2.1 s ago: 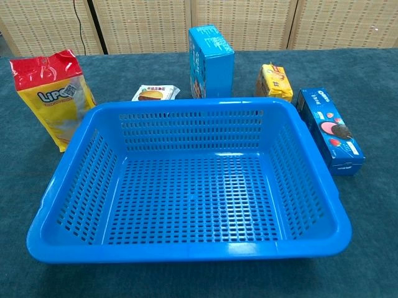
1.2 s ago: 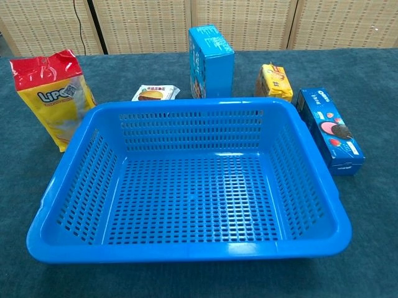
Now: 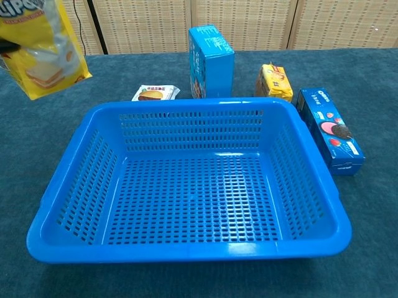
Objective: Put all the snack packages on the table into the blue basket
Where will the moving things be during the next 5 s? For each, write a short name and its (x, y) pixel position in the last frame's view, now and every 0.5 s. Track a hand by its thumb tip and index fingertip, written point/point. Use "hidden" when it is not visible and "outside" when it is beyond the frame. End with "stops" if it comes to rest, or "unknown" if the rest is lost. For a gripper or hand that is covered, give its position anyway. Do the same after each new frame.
yellow and red Lipo bag: (36, 34) (84, 66) (185, 140) (224, 166) (219, 162) stops
blue chocolate chip cookie box: (211, 67) (211, 67) (211, 67) (211, 67) (211, 67) (211, 67) (209, 52) (197, 19) (166, 21) (153, 87) (170, 124)
left robot hand: (19, 47)/(31, 16) (57, 94)/(79, 43) (106, 118)/(142, 30) (96, 76)/(129, 1) (122, 52)/(159, 0) (171, 59)/(223, 12) (184, 53)/(233, 21) (183, 12)/(208, 0) outside (74, 68)/(149, 42) (108, 109)/(170, 64)

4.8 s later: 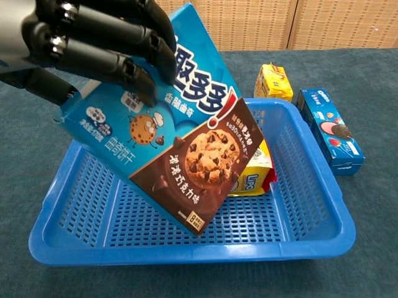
blue chocolate chip cookie box: (167, 121) (174, 127) (188, 151) (146, 219) stops
small white snack packet: hidden hidden (155, 98) (155, 98) (155, 98) (155, 98) (155, 98) (152, 89) (153, 63) (144, 89) (132, 177)
left robot hand: (99, 112)/(170, 78) (121, 106)/(169, 43) (140, 121)/(213, 51) (160, 32)/(199, 0) (106, 53)/(146, 0) (130, 94)/(167, 46) (135, 104)/(169, 66) (141, 96)/(159, 70) (146, 71)/(155, 48) (135, 70)/(176, 18) (91, 79)/(158, 8)

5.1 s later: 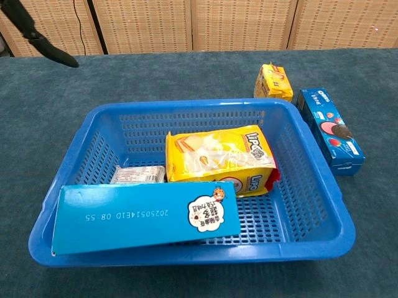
yellow cracker pack: (274, 88) (274, 88) (274, 88) (274, 88) (274, 88) (279, 90) (288, 92) (288, 92) (286, 92) (285, 85) (287, 64)
right robot hand: outside outside (397, 102)/(341, 59) (349, 107)/(296, 61) (292, 83)/(248, 39) (269, 90)/(222, 53) (291, 89)/(237, 61) (331, 85)/(271, 64) (331, 96)/(276, 76) (311, 97)/(273, 76) (320, 74)/(294, 51)

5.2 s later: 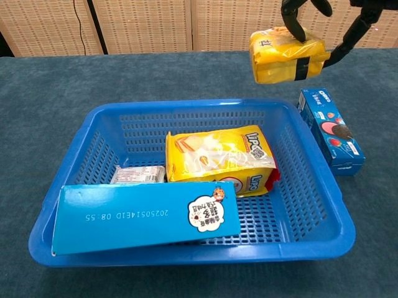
blue chocolate chip cookie box: (145, 216) (145, 216) (134, 219) (134, 219) (134, 219) (134, 219) (134, 219) (134, 219) (134, 219) (134, 219) (133, 223)
yellow cracker pack: (288, 55) (208, 106) (200, 148) stops
blue Oreo box: (330, 131) (330, 131) (330, 131) (330, 131) (330, 131) (329, 120) (327, 101) (328, 5) (256, 3) (189, 41) (161, 92)
right robot hand: (323, 65)/(303, 40) (259, 117)/(226, 89) (280, 82)/(194, 24) (348, 73)/(271, 52) (354, 103)/(288, 91) (345, 112)/(297, 99) (343, 103)/(313, 92) (345, 16)/(320, 0) (273, 15)/(244, 0) (211, 50)/(179, 25) (189, 94)/(152, 68)

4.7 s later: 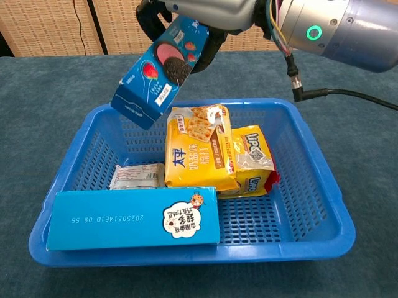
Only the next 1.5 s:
blue chocolate chip cookie box: (134, 219) (133, 226) stops
blue Oreo box: (167, 65) (157, 111) (142, 137) (129, 137)
right robot hand: (192, 71)/(159, 41) (186, 109)/(148, 85) (178, 124)/(111, 88) (171, 113)/(68, 52)

